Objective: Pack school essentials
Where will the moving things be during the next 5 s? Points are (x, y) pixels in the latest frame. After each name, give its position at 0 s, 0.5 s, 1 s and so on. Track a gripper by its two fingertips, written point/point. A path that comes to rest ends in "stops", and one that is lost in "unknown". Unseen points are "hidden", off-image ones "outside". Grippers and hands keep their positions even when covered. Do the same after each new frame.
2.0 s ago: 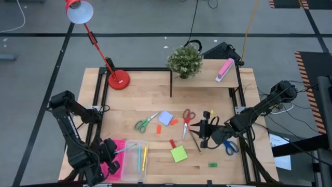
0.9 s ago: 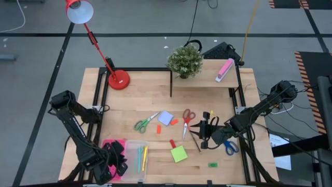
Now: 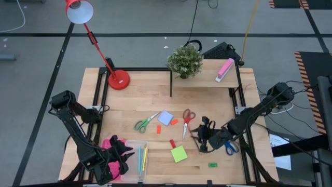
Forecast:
dark pencil with pink eraser cap: (194, 140) (194, 140) (194, 140) (196, 139) (196, 140) (198, 140) (186, 142) (175, 143) (179, 150) (180, 150) (179, 147)
robot's left gripper: (133, 149)/(135, 153) (135, 147)/(136, 151) (139, 141)/(140, 145) (140, 138)/(142, 142) (140, 138)/(141, 142) (142, 139)/(143, 143) (148, 143)/(149, 149) (157, 141)/(158, 151) (164, 134)/(165, 142) (160, 137)/(160, 139) (159, 138)/(159, 140)
robot's right gripper: (190, 137)/(190, 132) (194, 151)/(195, 145) (195, 149)/(196, 144) (196, 147)/(198, 142) (202, 142)/(203, 142) (201, 142)/(201, 142) (191, 144)/(191, 144) (180, 143)/(180, 143) (175, 136)/(175, 135) (184, 147)/(183, 146) (185, 146)/(184, 140)

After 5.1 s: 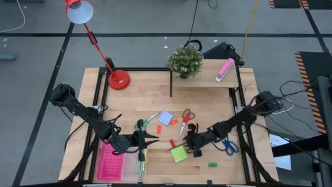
dark pencil with pink eraser cap: (179, 146) (179, 146) (180, 144) (177, 145) (177, 145) (177, 145) (176, 144) (176, 144) (176, 147) (176, 153) (175, 150)
robot's left gripper: (159, 138)/(159, 140) (159, 138)/(159, 140) (160, 137)/(160, 139) (158, 142)/(158, 146) (159, 139)/(159, 145) (160, 138)/(160, 144) (160, 139)/(160, 145) (160, 139)/(160, 145) (159, 139)/(160, 145) (163, 142)/(162, 149) (169, 145)/(169, 151)
robot's right gripper: (183, 146)/(182, 140) (184, 144)/(184, 141) (183, 143)/(183, 142) (181, 145)/(181, 145) (186, 145)/(185, 142) (186, 144)/(185, 139) (186, 141)/(186, 140) (185, 141)/(185, 141) (185, 144)/(185, 144) (188, 150)/(187, 149) (185, 146)/(184, 145)

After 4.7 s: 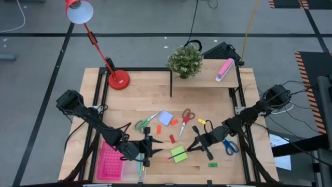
dark pencil with pink eraser cap: (176, 155) (174, 147) (175, 146) (174, 149) (164, 151) (143, 157) (139, 162) (140, 161) (142, 160) stops
robot's left gripper: (164, 144)/(163, 150) (170, 143)/(171, 150) (171, 147)/(171, 148) (171, 148)/(171, 149) (166, 152)/(165, 152) (141, 156)/(141, 157) (138, 158)/(138, 159) (139, 160)/(139, 161) (140, 155)/(140, 160) (141, 150)/(142, 156) (147, 134)/(148, 139)
robot's right gripper: (187, 151)/(187, 150) (184, 145)/(184, 144) (184, 145)/(184, 144) (185, 144)/(184, 137) (185, 145)/(185, 135) (186, 144)/(186, 135) (187, 146)/(186, 137) (187, 146)/(186, 137) (187, 146)/(186, 137) (187, 146)/(186, 137) (185, 138)/(186, 129)

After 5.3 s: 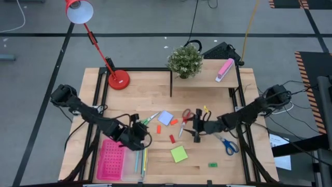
green-handled scissors: (145, 123) (145, 123) (145, 123) (145, 123) (145, 123) (145, 123) (145, 123) (145, 123) (143, 120) (144, 120) (146, 132)
robot's left gripper: (149, 127)/(149, 132) (150, 121)/(151, 125) (151, 120)/(153, 124) (146, 124)/(148, 128) (140, 124)/(144, 128) (139, 124)/(143, 128) (138, 124)/(141, 128) (139, 125)/(140, 127) (137, 122)/(139, 124) (136, 125)/(138, 127) (137, 138)/(139, 139)

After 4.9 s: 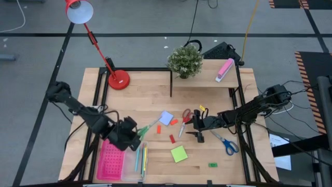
green-handled scissors: (147, 128) (141, 145) (139, 160) (138, 165) stops
robot's left gripper: (138, 135)/(140, 137) (134, 154)/(136, 155) (134, 173)/(136, 174) (127, 174)/(130, 175) (125, 171)/(128, 171) (125, 169)/(130, 170) (129, 161)/(134, 163) (140, 147)/(144, 150) (142, 143)/(146, 147) stops
robot's right gripper: (185, 132)/(184, 124) (185, 133)/(184, 125) (188, 137)/(187, 129) (191, 143)/(189, 135) (194, 147)/(192, 139) (196, 150)/(194, 142) (195, 147)/(193, 139) (187, 130)/(185, 123) (187, 115)/(184, 109) (190, 115)/(186, 110) (192, 119)/(188, 115)

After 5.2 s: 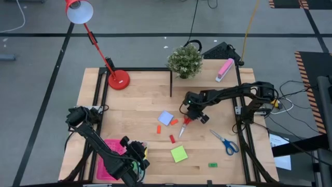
red-handled scissors: (186, 122) (188, 127) (185, 132) (175, 142) (162, 153) (145, 158) (137, 157) (136, 154) stops
robot's left gripper: (143, 143)/(146, 147) (143, 143)/(146, 147) (142, 144)/(146, 148) (142, 145)/(145, 149) (139, 138)/(142, 142) (136, 135)/(140, 139) stops
robot's right gripper: (193, 119)/(191, 116) (193, 122)/(192, 120) (192, 128)/(190, 125) (182, 136)/(181, 134) (167, 147)/(165, 145) (147, 151)/(145, 149) (140, 151)/(139, 149) (139, 150)/(137, 148) (140, 148)/(138, 146) (140, 148)/(138, 144) (150, 153)/(146, 149)

